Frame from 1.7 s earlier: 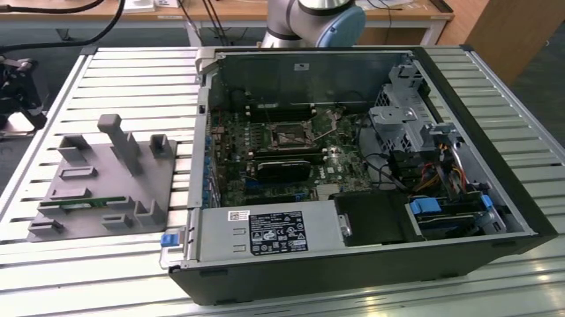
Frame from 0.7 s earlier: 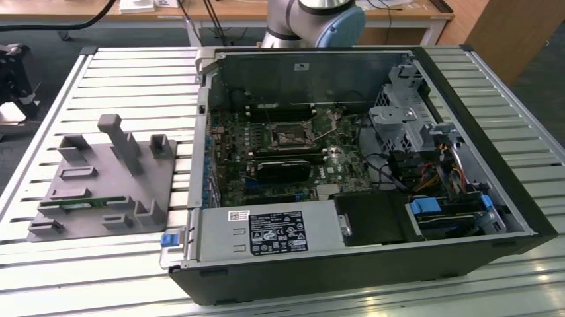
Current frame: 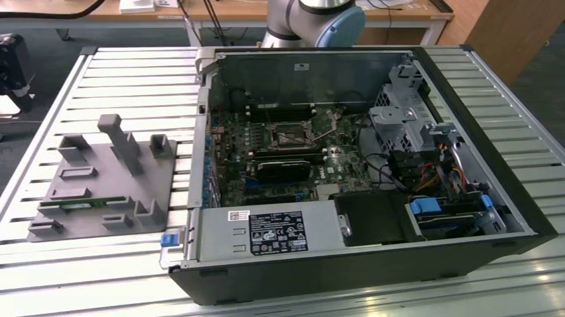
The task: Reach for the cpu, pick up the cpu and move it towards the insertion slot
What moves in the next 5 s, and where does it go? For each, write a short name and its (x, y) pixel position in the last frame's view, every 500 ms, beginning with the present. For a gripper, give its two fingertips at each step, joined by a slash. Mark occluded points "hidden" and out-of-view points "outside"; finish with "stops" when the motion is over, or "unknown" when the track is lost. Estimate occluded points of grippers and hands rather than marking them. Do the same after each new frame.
silver square CPU: (1, 107) (0, 102) (0, 96) hidden hidden hidden (0, 77) (4, 76) (11, 76) (22, 75) (32, 75)
gripper: (27, 117)/outside (23, 112)/outside (16, 105)/outside (8, 96)/outside (2, 88)/outside (8, 88)/outside (16, 88)/outside (28, 88)/outside (37, 87)/outside (46, 87)/(6, 87) (58, 87)/(18, 87)

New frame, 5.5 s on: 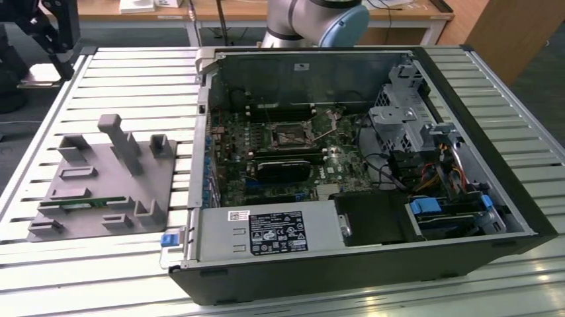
silver square CPU: (42, 75) (51, 75) (60, 74) (68, 74) (75, 74) (82, 73) (91, 73) (99, 72) (106, 72) (110, 71) (113, 71)
gripper: (68, 86)/(29, 87) (77, 86)/(38, 86) (86, 86)/(47, 86) (93, 86)/(54, 86) (99, 85)/(61, 86) (107, 85)/(69, 85) (113, 85)/(76, 85) (123, 85)/(85, 85) (130, 84)/(93, 85) (134, 84)/(97, 84) (136, 84)/(99, 84)

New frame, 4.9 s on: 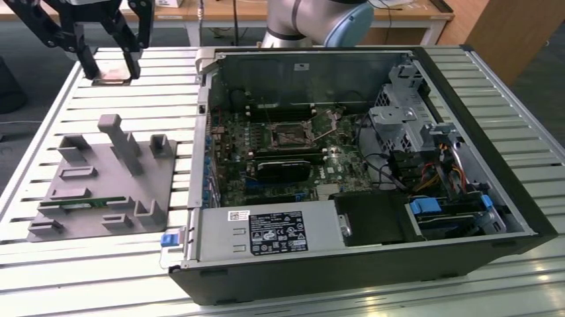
silver square CPU: (112, 71) (118, 72) (124, 73) (132, 73) (141, 73) (150, 73) (160, 72) (169, 71) (177, 69) (185, 66) (194, 62)
gripper: (136, 84)/(99, 84) (140, 84)/(104, 84) (147, 84)/(110, 84) (155, 83)/(118, 84) (164, 83)/(128, 83) (173, 83)/(137, 83) (182, 82)/(146, 82) (190, 81)/(155, 81) (198, 80)/(164, 80) (205, 76)/(171, 76) (209, 70)/(176, 71)

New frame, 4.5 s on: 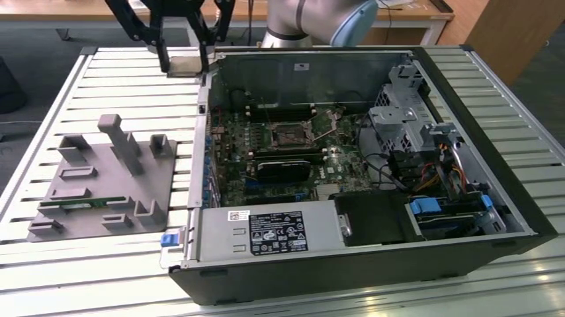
silver square CPU: (185, 66) (194, 62) (205, 60) (217, 59) (228, 57) (235, 54) (241, 50) (246, 47) (257, 47) (269, 47) (280, 47)
gripper: (205, 76)/(171, 76) (209, 70)/(176, 71) (223, 70)/(191, 70) (237, 69)/(205, 70) (247, 68)/(216, 69) (252, 63)/(221, 64) (254, 57)/(224, 58) (262, 54)/(233, 55) (274, 54)/(245, 55) (286, 54)/(258, 55) (298, 54)/(271, 55)

